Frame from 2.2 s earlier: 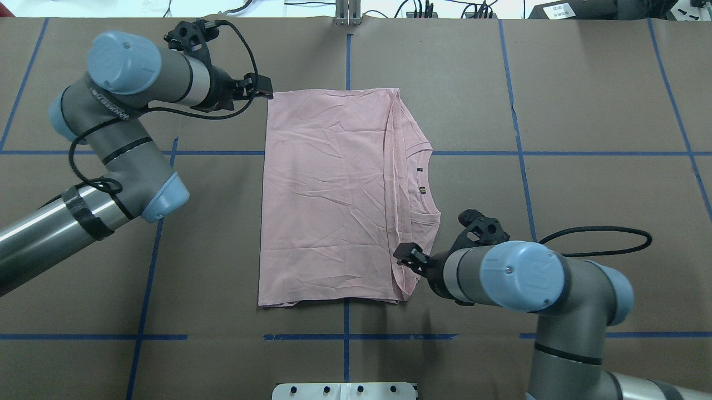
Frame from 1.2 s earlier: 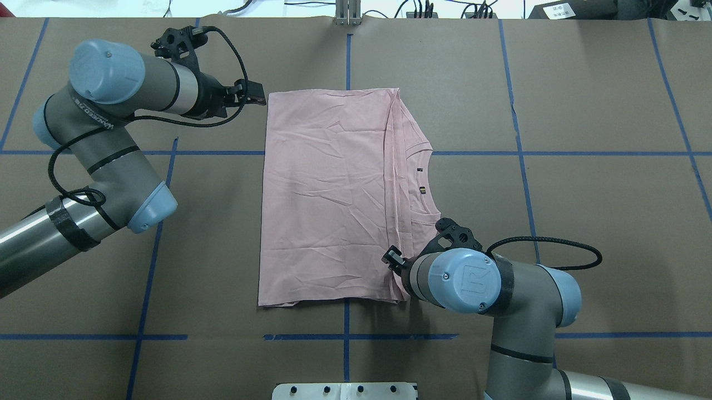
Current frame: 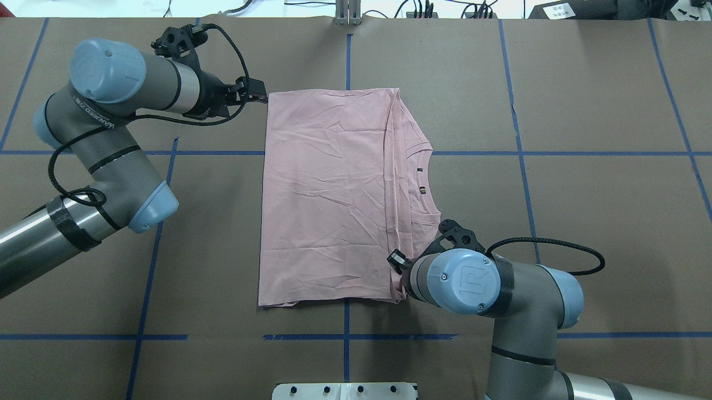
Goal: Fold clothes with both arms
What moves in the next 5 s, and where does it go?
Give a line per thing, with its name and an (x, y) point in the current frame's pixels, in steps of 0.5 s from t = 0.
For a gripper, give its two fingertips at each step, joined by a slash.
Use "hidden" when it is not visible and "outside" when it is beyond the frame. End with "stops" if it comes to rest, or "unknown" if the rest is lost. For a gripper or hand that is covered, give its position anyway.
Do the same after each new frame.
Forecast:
robot's right gripper: (406, 276)/(406, 276) (406, 276)/(411, 280) (401, 275)/(416, 289) (400, 278)/(417, 293) (401, 280)/(417, 294) (402, 281)/(416, 294) (403, 281)/(416, 292) (404, 278)/(409, 282) stops

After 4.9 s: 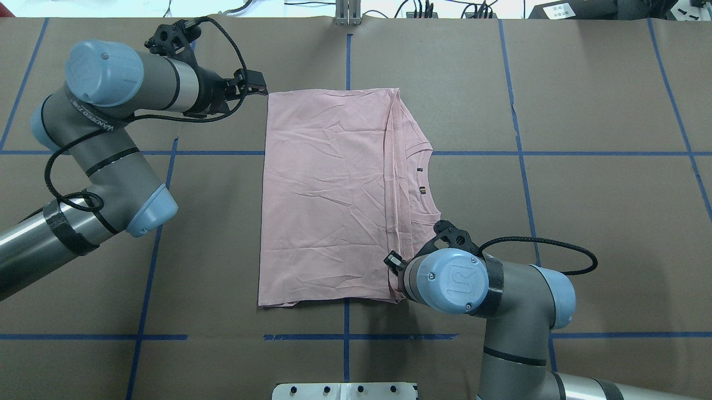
robot's right gripper: (404, 278)/(405, 279) (400, 270)/(417, 286) (402, 272)/(420, 288) (404, 275)/(419, 289) (404, 276)/(418, 289) (407, 277)/(416, 285) (412, 281)/(412, 281) (408, 277)/(417, 284) (406, 276)/(420, 287) (409, 278)/(418, 286) (414, 281)/(414, 282)

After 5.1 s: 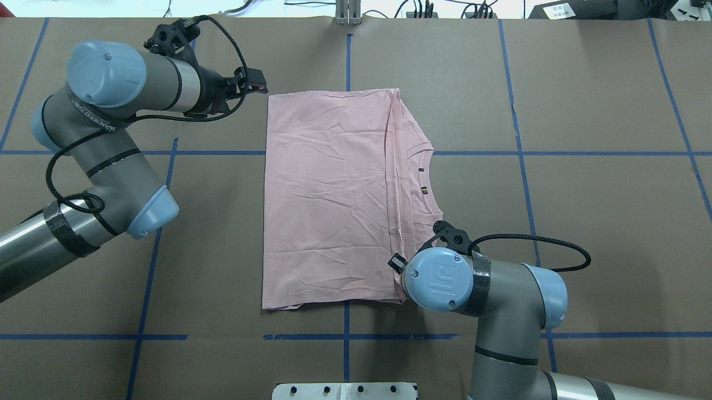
pink shirt: (345, 198) (345, 198) (345, 198) (345, 198) (345, 198) (345, 198) (345, 198) (345, 198) (346, 199) (347, 195) (346, 176)
robot's left gripper: (230, 108)/(265, 90) (238, 172)/(274, 150) (256, 264)/(291, 242) (248, 296)/(281, 276) (251, 302)/(281, 285) (254, 310)/(282, 294) (261, 314)/(280, 303) (272, 308)/(273, 308) (274, 304)/(275, 304) (277, 225)/(277, 224) (267, 145)/(268, 145)
robot's right gripper: (413, 281)/(414, 281) (412, 279)/(412, 280) (412, 277)/(412, 277) (412, 275)/(413, 275) (412, 274)/(413, 274) (413, 274)/(413, 275) (413, 274)/(413, 275) (413, 274)/(413, 274) (415, 272)/(415, 272) (425, 232)/(426, 233) (408, 150)/(409, 150)

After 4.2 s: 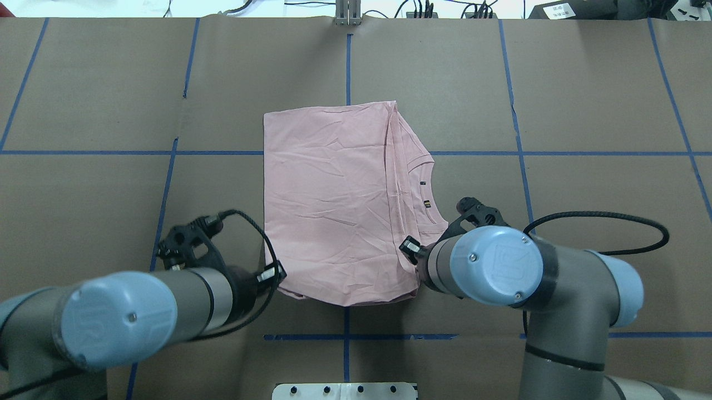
pink shirt: (347, 204) (346, 185) (345, 167) (344, 157) stops
robot's left gripper: (274, 283)/(275, 283) (273, 175)/(273, 175) (266, 134)/(267, 133) (266, 114)/(267, 114) (230, 80)/(251, 77) (187, 69)/(225, 69) (52, 39)/(89, 49) outside outside outside outside
robot's right gripper: (421, 265)/(421, 266) (421, 189)/(422, 190) (399, 125)/(399, 126) (396, 107)/(397, 107) (409, 74)/(423, 85) (469, 47)/(502, 66) (614, 22)/(653, 36) outside outside outside outside

